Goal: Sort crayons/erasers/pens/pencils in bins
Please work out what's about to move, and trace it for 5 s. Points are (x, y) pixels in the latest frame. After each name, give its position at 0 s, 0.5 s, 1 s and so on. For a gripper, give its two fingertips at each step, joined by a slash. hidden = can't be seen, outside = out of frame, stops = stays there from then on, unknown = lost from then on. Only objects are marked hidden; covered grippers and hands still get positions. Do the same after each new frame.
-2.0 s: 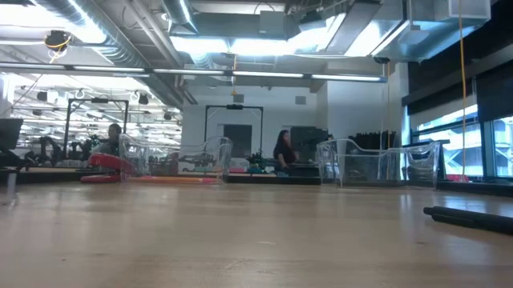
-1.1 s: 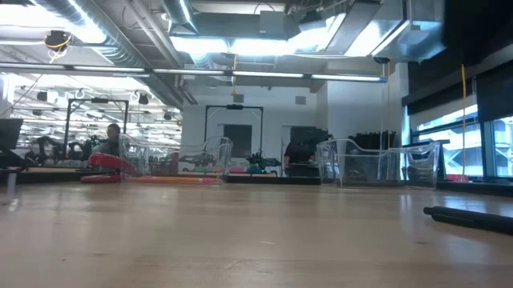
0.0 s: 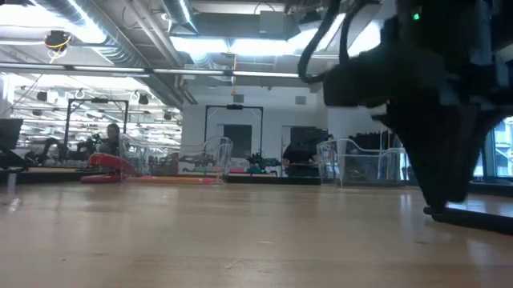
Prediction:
black pen: (495, 223) (493, 223) (484, 222) (470, 221) (433, 186) (388, 143) (368, 129) (359, 111) (361, 130) (358, 152) (358, 166)
robot's left gripper: outside outside outside outside outside outside outside outside (176, 6)/outside (188, 23)/(190, 15) (187, 23)/(190, 14)
robot's right gripper: (435, 205)/(453, 201) (443, 231)/(458, 225) (438, 231)/(445, 229) (418, 221)/(424, 220) (367, 182)/(371, 182) (333, 129)/(336, 130) (323, 113)/(325, 114) (332, 104)/(333, 105) (341, 121)/(341, 121) (336, 145)/(336, 145) (336, 146)/(336, 146)

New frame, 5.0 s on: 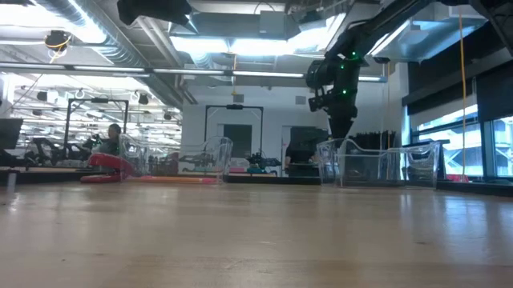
black pen: (358, 166) (360, 174) (361, 181) stops
robot's left gripper: (187, 23)/(190, 14) (143, 42)/(141, 31) outside outside outside outside outside outside outside outside outside
robot's right gripper: (336, 146)/(336, 146) (335, 127)/(335, 126) (310, 63)/(307, 67) outside/(290, 4) outside stops

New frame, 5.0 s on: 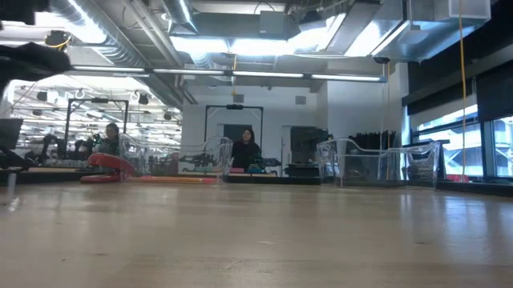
dark green crayon: hidden hidden hidden hidden hidden hidden (62, 198) (75, 197) (92, 194) (101, 193) (98, 192)
robot's left gripper: outside outside outside outside outside outside (1, 211)/outside (50, 188)/(20, 191) (96, 184)/(82, 185) (111, 192)/(101, 193) (114, 195)/(102, 197)

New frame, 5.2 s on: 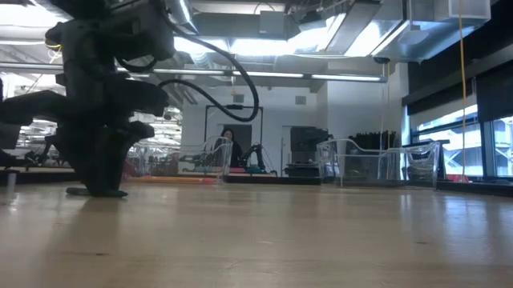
dark green crayon: (97, 192) (98, 192) (99, 192) (120, 181) (141, 170) (178, 136) (219, 93) (232, 78) stops
robot's left gripper: (113, 195)/(101, 197) (109, 196)/(99, 198) (108, 197)/(106, 197) (111, 196)/(111, 196) (126, 183)/(126, 183) (174, 144)/(174, 144) (230, 90)/(230, 89) (239, 76)/(239, 76) (239, 76)/(239, 76) stops
robot's right gripper: outside outside outside outside outside outside (335, 19)/(324, 28) (280, 45)/(276, 50) (265, 56)/(263, 59) (251, 68)/(251, 70) (251, 68)/(251, 69)

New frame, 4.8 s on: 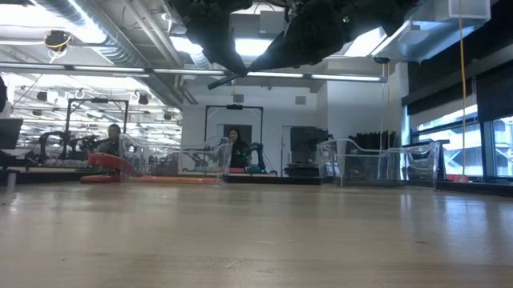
dark green crayon: (235, 76) (235, 76) (234, 76) (234, 76) (245, 71) (279, 52) (304, 37) hidden hidden hidden hidden
robot's left gripper: (242, 74)/(242, 74) (242, 74)/(242, 74) (242, 75)/(242, 74) (244, 76)/(243, 71) (238, 81)/(237, 75) (223, 35)/(222, 28) outside outside outside outside outside
robot's right gripper: (251, 67)/(251, 69) (251, 68)/(251, 69) (251, 68)/(251, 68) (251, 68)/(251, 68) (256, 65)/(256, 65) (293, 44)/(293, 45) (343, 8)/(342, 11) outside outside outside outside

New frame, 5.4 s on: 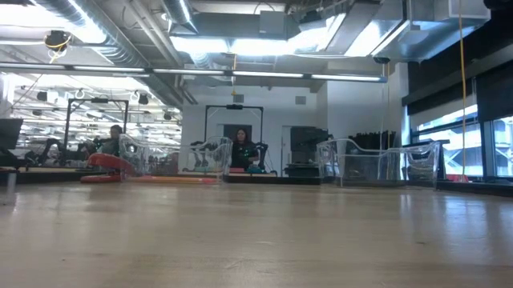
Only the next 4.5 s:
robot's left gripper: outside (59, 6)/outside outside outside outside outside outside stops

